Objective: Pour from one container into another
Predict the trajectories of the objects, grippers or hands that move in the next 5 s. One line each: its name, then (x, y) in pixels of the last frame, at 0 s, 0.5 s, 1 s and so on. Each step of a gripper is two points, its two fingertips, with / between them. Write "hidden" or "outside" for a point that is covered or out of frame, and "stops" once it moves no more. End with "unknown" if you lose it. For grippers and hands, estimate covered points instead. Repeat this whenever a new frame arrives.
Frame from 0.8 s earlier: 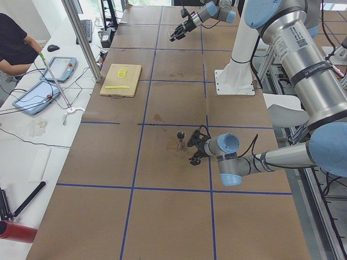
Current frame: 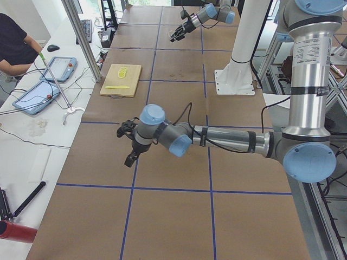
small clear glass cup: (171, 35) (172, 35) (174, 38) (176, 42) (177, 45) stops
robot's left gripper: (131, 166)/(142, 153) (117, 153)/(127, 138) (127, 147)/(134, 131) (140, 148)/(145, 132) (139, 145)/(145, 130) stops
robot's right gripper: (170, 41)/(170, 38) (170, 40)/(170, 37) (172, 42)/(172, 39) (174, 47)/(174, 44) (175, 49)/(175, 46) (176, 49)/(176, 46) (177, 49)/(177, 45) (180, 49)/(179, 44) (188, 44)/(186, 40) (189, 41)/(187, 37) (180, 32)/(178, 27)

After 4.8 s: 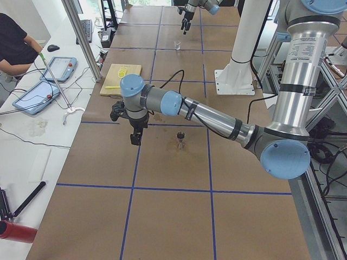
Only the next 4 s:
robot's left gripper: (139, 145)/(146, 129) (139, 146)/(146, 130) (141, 154)/(148, 138) (147, 176)/(154, 158) stops
robot's right gripper: (184, 36)/(182, 32) (172, 25)/(170, 21) (166, 12)/(165, 8) (169, 7)/(168, 4) (171, 8)/(170, 4) stops

